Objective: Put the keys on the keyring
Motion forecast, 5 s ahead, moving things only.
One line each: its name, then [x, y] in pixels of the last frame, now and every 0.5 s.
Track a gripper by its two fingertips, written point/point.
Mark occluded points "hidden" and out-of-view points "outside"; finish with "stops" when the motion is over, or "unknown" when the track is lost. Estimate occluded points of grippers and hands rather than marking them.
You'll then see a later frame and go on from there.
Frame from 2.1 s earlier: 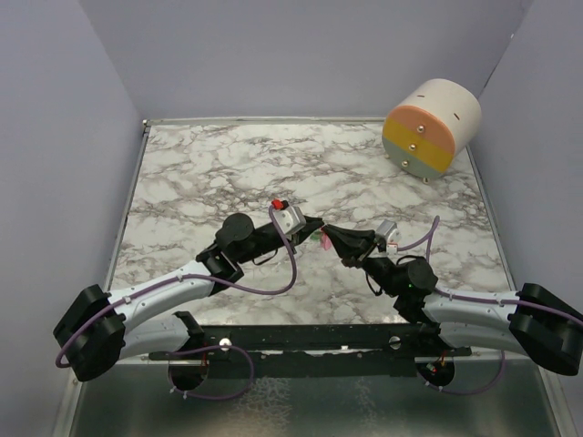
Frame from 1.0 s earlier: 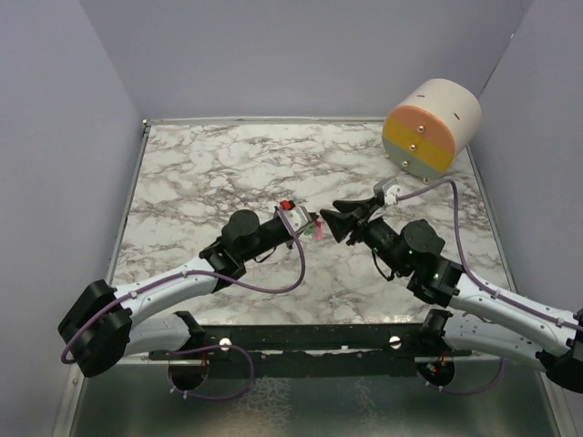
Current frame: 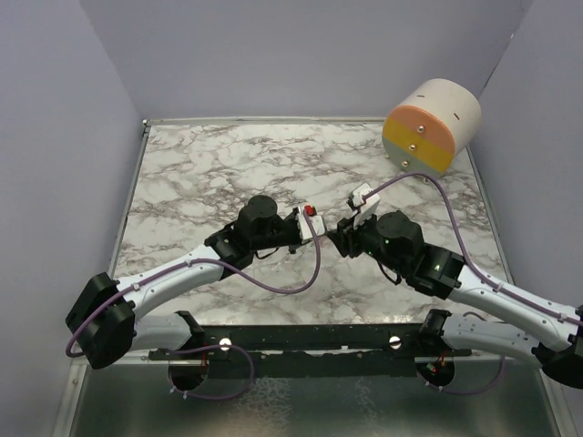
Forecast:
keyring with pink strap: hidden [322, 239] [320, 244] [321, 242] [319, 242] [314, 239] [313, 232] [324, 224] [321, 224] stops
green-headed key: hidden hidden hidden [311, 243] [309, 243] [309, 244] hidden [313, 221] [312, 219] stops
robot's left gripper: [326, 230]/[326, 231] [325, 229]/[325, 229] [325, 233]/[325, 233] [324, 229]/[324, 230] [322, 229]/[322, 229] [318, 220]/[320, 226] [299, 200]/[307, 212] [295, 206]/[308, 225] [296, 200]/[318, 233] [313, 201]/[332, 234] [315, 200]/[333, 227]
robot's right gripper: [327, 232]/[337, 224] [325, 236]/[336, 226] [320, 238]/[329, 228] [321, 236]/[325, 231] [322, 233]/[324, 232] [320, 231]/[321, 230] [318, 228]/[319, 227] [328, 216]/[329, 215] stops

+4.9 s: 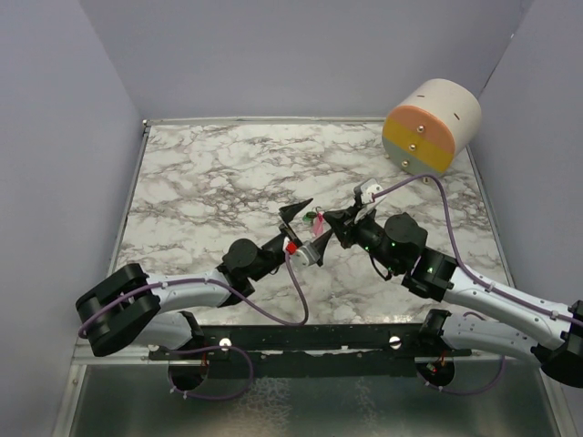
keyring with pink strap: [319, 222] [321, 218] [321, 215] [322, 214] [323, 216] [329, 221] [332, 225] [332, 229] [331, 231] stops
green-headed key: [310, 218] [312, 218] [312, 219] [313, 220] [315, 217] [319, 218] [322, 221] [322, 225] [321, 228] stops
robot's left gripper: [315, 199]/[334, 228] [319, 206]/[328, 220] [320, 209]/[327, 218] [322, 211]/[326, 217] [322, 209]/[332, 225] [299, 199]/[320, 222] [313, 199]/[321, 209] [322, 203]/[330, 216] [321, 202]/[327, 213] [325, 208]/[327, 213] [325, 210]/[326, 210]

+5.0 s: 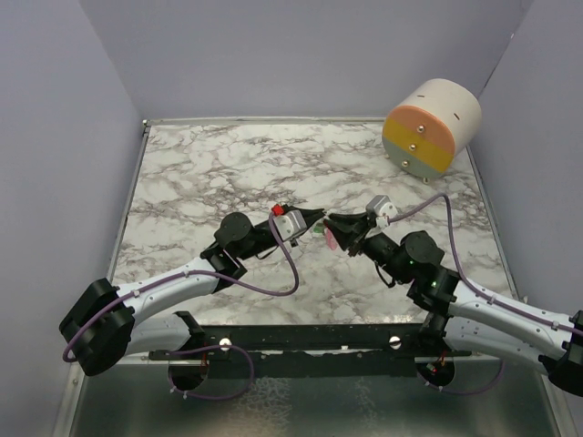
keyring with pink strap: [330, 235] [327, 220] [326, 211] [327, 209] [328, 207] [330, 206] [333, 204] [337, 212] [339, 218] [337, 229] [333, 225]
green-headed key: [319, 229] [318, 223] [317, 219] hidden hidden hidden hidden hidden hidden [335, 244] [330, 239]
robot's left gripper: [325, 210]/[325, 210] [322, 203]/[322, 204] [321, 206]/[321, 206] [322, 210]/[322, 211] [323, 207]/[323, 207] [329, 208]/[329, 208] [332, 213]/[333, 213] [335, 217]/[335, 217] [337, 225]/[337, 225] [337, 233]/[337, 233] [331, 227]/[331, 227]
robot's right gripper: [323, 220]/[328, 215] [317, 229]/[333, 213] [315, 227]/[334, 210] [311, 219]/[330, 204] [320, 210]/[327, 205] [329, 211]/[336, 206] [339, 211]/[341, 210] [341, 214]/[343, 212] [340, 216]/[344, 214] [339, 212]/[344, 208] [341, 217]/[350, 211]

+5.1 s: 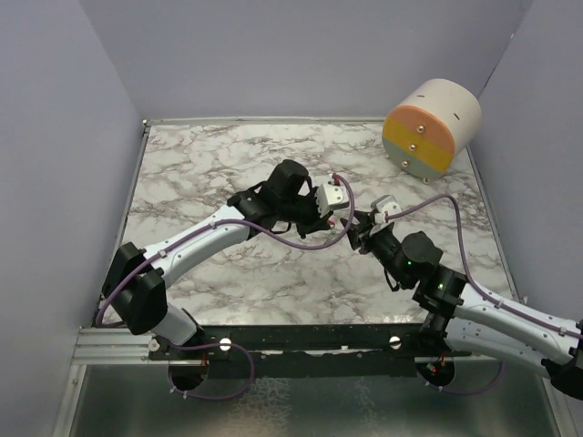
keyring with pink strap: [332, 224] [329, 229] [327, 238] [328, 239] [328, 238] [325, 235] [321, 228] [321, 221] stops
green-headed key: [330, 239] [326, 243] [327, 249] [326, 250] [326, 250] [326, 247] [326, 242] [325, 238] stops
robot's left gripper: [330, 226]/[330, 227] [329, 233]/[329, 233] [325, 241]/[325, 241] [325, 240]/[324, 241] [325, 242]/[325, 242] [325, 230]/[324, 242] [302, 193]/[310, 210] [303, 208]/[311, 221] [311, 207]/[318, 220] [319, 213]/[325, 227] [322, 218]/[324, 222]
robot's right gripper: [341, 218]/[352, 211] [332, 230]/[339, 224] [328, 238]/[333, 231] [324, 242]/[329, 236] [325, 241]/[328, 237] [327, 238]/[328, 237] [328, 234]/[329, 232] [327, 227]/[328, 226] stops

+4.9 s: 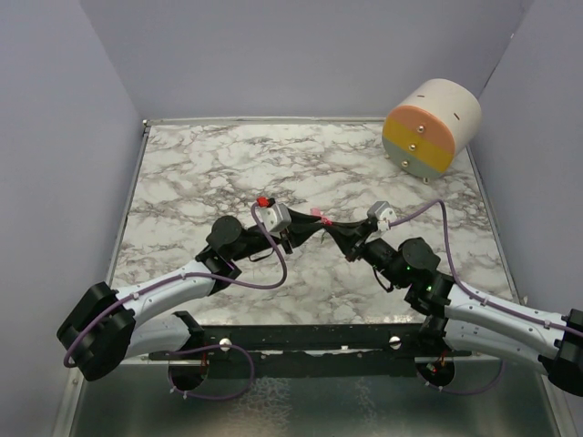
keyring with pink strap: [322, 218] [323, 218] [327, 212] [330, 208] [331, 217] [332, 218] [332, 225] [333, 225] [329, 225] [326, 235] [325, 239]
green-headed key: [322, 235] [323, 233] [325, 225] [327, 221] [329, 228] hidden [332, 236] [330, 237] [327, 234] hidden hidden
robot's left gripper: [322, 218]/[324, 222] [324, 218]/[324, 219] [324, 210]/[325, 210] [328, 209]/[328, 209] [329, 219]/[330, 219] [331, 218]/[332, 218] [330, 230]/[331, 230] [330, 227]/[330, 228] [325, 225]/[325, 226] [322, 237]/[322, 237] [321, 240]/[321, 240]
robot's right gripper: [324, 225]/[326, 224] [323, 226]/[326, 222] [327, 229]/[341, 217] [327, 230]/[342, 219] [323, 226]/[338, 216] [331, 219]/[348, 211] [339, 215]/[357, 207] [343, 219]/[355, 212] [333, 234]/[340, 226] [328, 238]/[335, 230] [322, 242]/[328, 234]

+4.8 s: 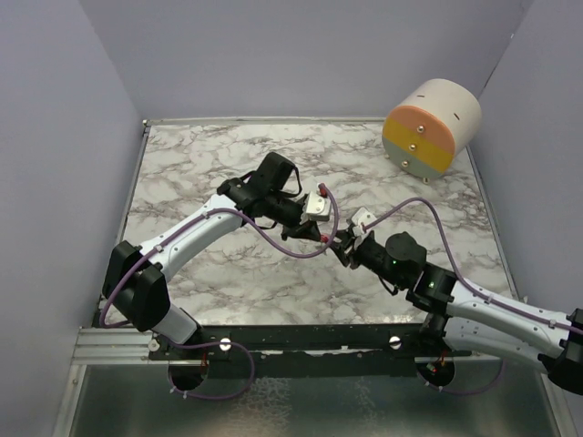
keyring with pink strap: [325, 239] [324, 240] [323, 240] [321, 240] [321, 231] [320, 218] [318, 215] [317, 214] [316, 213] [319, 209] [325, 208]
green-headed key: hidden hidden hidden [321, 253] [323, 245] [325, 236] [322, 233] [321, 233] [321, 234] [322, 229] [325, 223]
robot's left gripper: [321, 239]/[321, 239] [320, 241]/[320, 241] [320, 241]/[320, 241] [319, 240]/[319, 241] [318, 216]/[319, 229] [309, 209]/[315, 219] [316, 203]/[321, 213] [322, 213]/[326, 223] [325, 217]/[325, 219] [325, 218]/[325, 218] [329, 203]/[329, 203]
robot's right gripper: [325, 241]/[332, 233] [322, 241]/[325, 237] [322, 241]/[323, 239] [321, 240]/[322, 238] [325, 235]/[326, 234] [333, 225]/[334, 224] [327, 222]/[328, 221] [326, 221]/[327, 220] [326, 223]/[327, 222] [320, 227]/[330, 217] [340, 218]/[356, 210]

